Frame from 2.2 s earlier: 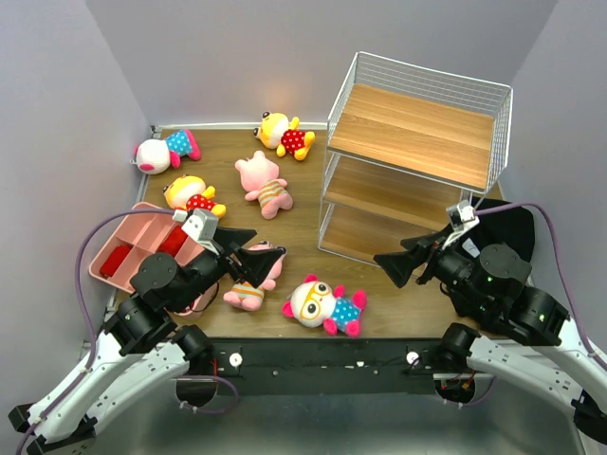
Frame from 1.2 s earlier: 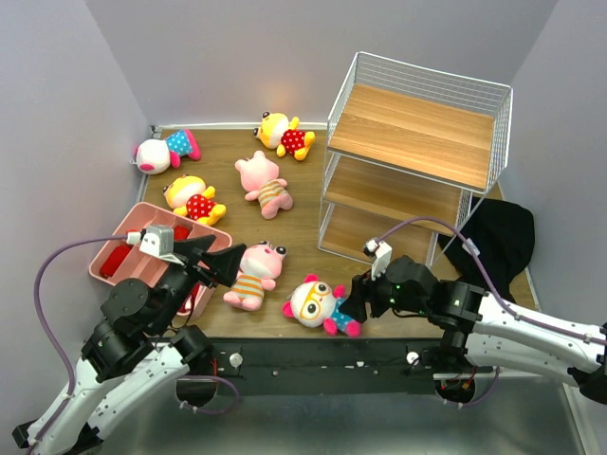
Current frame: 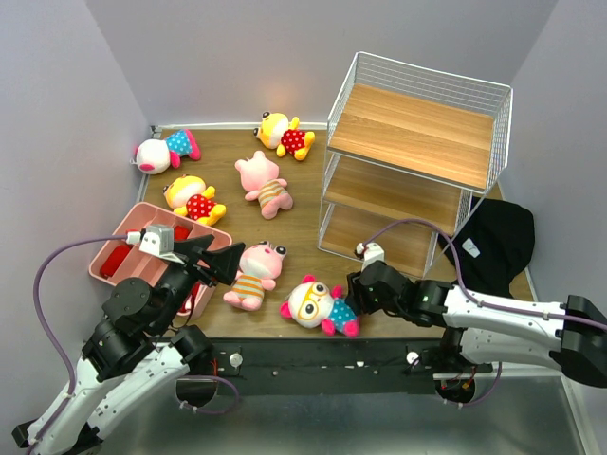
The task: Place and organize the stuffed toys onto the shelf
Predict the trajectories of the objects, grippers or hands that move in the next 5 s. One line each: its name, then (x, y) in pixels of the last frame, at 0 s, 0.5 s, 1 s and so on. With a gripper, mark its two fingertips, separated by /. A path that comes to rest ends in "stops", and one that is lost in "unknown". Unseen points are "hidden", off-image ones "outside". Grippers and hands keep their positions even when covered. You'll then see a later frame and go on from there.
panda plush with yellow glasses: (321, 306) (315, 288) (323, 228) (363, 155) (399, 141) (424, 131) (426, 131) (430, 131) (430, 131) (430, 125) (444, 122)
robot's right gripper: (347, 299)/(361, 292) (351, 295)/(351, 295) (349, 216)/(349, 216) (440, 103)/(440, 103) (483, 122)/(483, 122) (457, 136)/(468, 145) (458, 136)/(484, 145) (418, 173)/(450, 152) (410, 184)/(435, 159) (418, 154)/(418, 154) (430, 134)/(430, 134)

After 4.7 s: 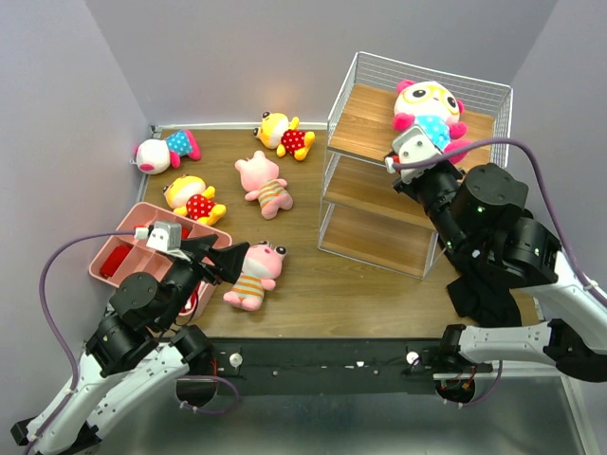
panda plush with yellow glasses: (431, 121) (455, 123) stops
robot's left gripper: (218, 235)/(247, 242) (218, 235)/(247, 242) (217, 235)/(247, 242) (219, 234)/(248, 241) (220, 234)/(250, 240) (228, 238)/(259, 243) (228, 242)/(256, 242) (219, 235)/(248, 234) (166, 238)/(192, 238) (159, 244)/(185, 245) (171, 243)/(198, 243)
robot's right gripper: (415, 145)/(415, 145) (446, 129)/(446, 129) (441, 142)/(441, 142) (437, 148)/(437, 148) (419, 154)/(443, 141) (394, 156)/(421, 136) (307, 232)/(319, 214) (278, 272)/(290, 254) (241, 299)/(254, 280) (242, 317)/(254, 297) (264, 300)/(264, 300)

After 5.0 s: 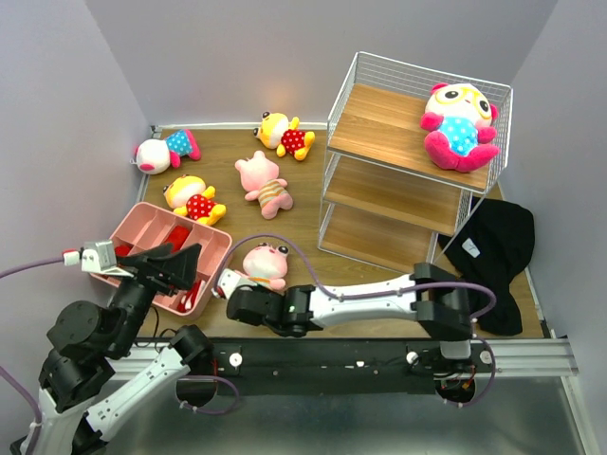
pink plush with striped shirt: (259, 277) (305, 268) (358, 214) (393, 204) (421, 204) (434, 202) (422, 200) (419, 199) (420, 199) (423, 197) (432, 191)
robot's left gripper: (171, 243)/(198, 243) (199, 241)/(227, 242) (254, 243)/(278, 253) (261, 242)/(283, 256) (261, 242)/(283, 255) (263, 241)/(284, 254) (264, 241)/(285, 253) (261, 242)/(283, 255) stops
robot's right gripper: (264, 300)/(264, 300) (324, 268)/(324, 268) (377, 219)/(377, 219) (404, 220)/(404, 220) (432, 232)/(432, 232) (446, 232)/(450, 229) (430, 233)/(450, 218) (413, 232)/(436, 215) (394, 259)/(398, 253) (399, 248)/(403, 243) (409, 221)/(414, 217)

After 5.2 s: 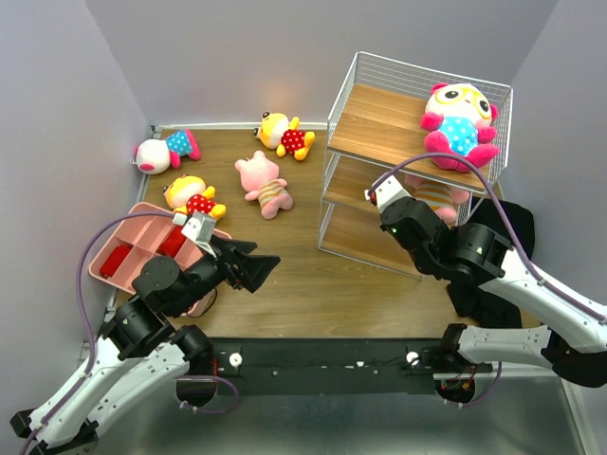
pink plush with striped shirt: (264, 184) (264, 184) (264, 184) (264, 184) (261, 186) (249, 194) (244, 211) (253, 229) (255, 228) (260, 222) (263, 195)
robot's left gripper: (257, 243)/(279, 256) (253, 241)/(277, 251) (245, 213)/(273, 210) (241, 201)/(262, 192) (257, 199)/(267, 195) (249, 195)/(249, 195) (241, 218)/(241, 218) (245, 236)/(245, 236) (248, 239)/(248, 239) (228, 221)/(250, 220) (233, 209)/(249, 219)
robot's right gripper: (411, 218)/(416, 214) (408, 221)/(419, 213) (376, 256)/(394, 226) (398, 278)/(408, 241) (408, 286)/(417, 250) (394, 271)/(407, 247) (334, 259)/(347, 239) (271, 269)/(285, 234) (263, 260)/(266, 247) (271, 242)/(271, 242) (268, 219)/(268, 219)

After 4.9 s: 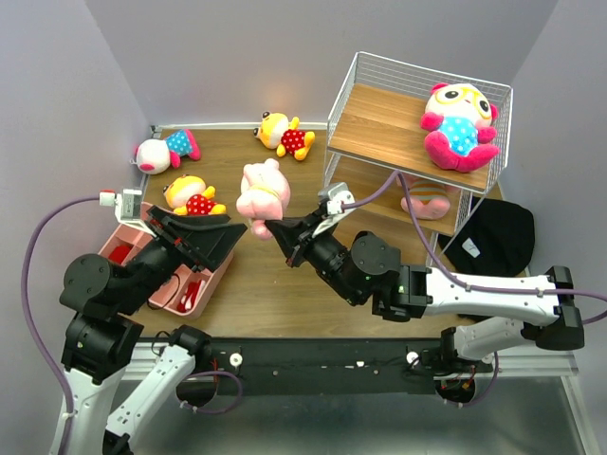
pink plush with striped shirt: (264, 195) (263, 196) (267, 198) (271, 210) (283, 233) (314, 242) (338, 232) (355, 216) (365, 198) (367, 184) (369, 176)
robot's left gripper: (229, 214)/(245, 222) (244, 199)/(259, 207) (260, 200)/(263, 202) (265, 206)/(265, 206) (284, 238)/(284, 238) (323, 272)/(323, 272) (343, 269)/(343, 269) (357, 246)/(357, 246) (368, 225)/(368, 225) (372, 206)/(372, 206) (375, 191)/(374, 196)
robot's right gripper: (270, 218)/(270, 218) (267, 218)/(267, 218) (264, 220)/(264, 220) (290, 249)/(319, 226) (407, 234)/(427, 204) (453, 225)/(474, 199) (456, 228)/(478, 201) (449, 230)/(472, 204) (452, 231)/(472, 204) (457, 233)/(476, 207) (458, 234)/(476, 208)

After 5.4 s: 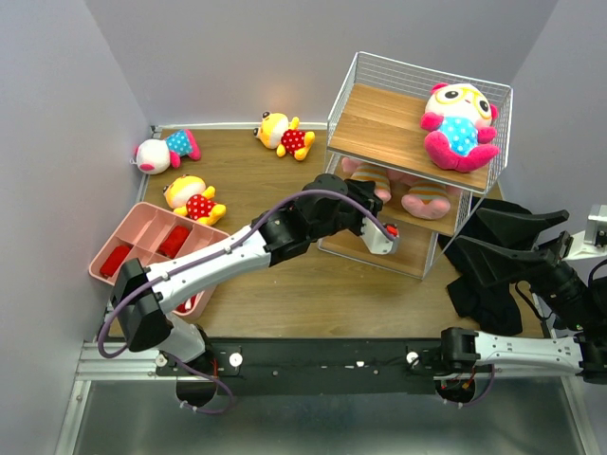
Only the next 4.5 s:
yellow plush with red dotted shirt: (193, 199) (193, 199) (193, 199) (193, 199) (193, 199) (193, 199) (193, 199) (198, 196) (233, 174) (275, 232)
robot's left gripper: (374, 183)/(371, 198) (370, 172)/(367, 200) (355, 181)/(360, 216) (300, 172)/(332, 198) (194, 163)/(222, 151) (187, 187)/(202, 175) (187, 200)/(198, 192) (198, 199)/(198, 199) (232, 173)/(232, 173) (262, 234)/(262, 234)
robot's right gripper: (460, 235)/(479, 209) (460, 235)/(478, 209) (470, 228)/(488, 204) (459, 211)/(481, 190) (346, 254)/(374, 223) (331, 273)/(355, 243) (341, 271)/(363, 241) (347, 267)/(369, 239) (354, 264)/(377, 236) (371, 263)/(391, 236)

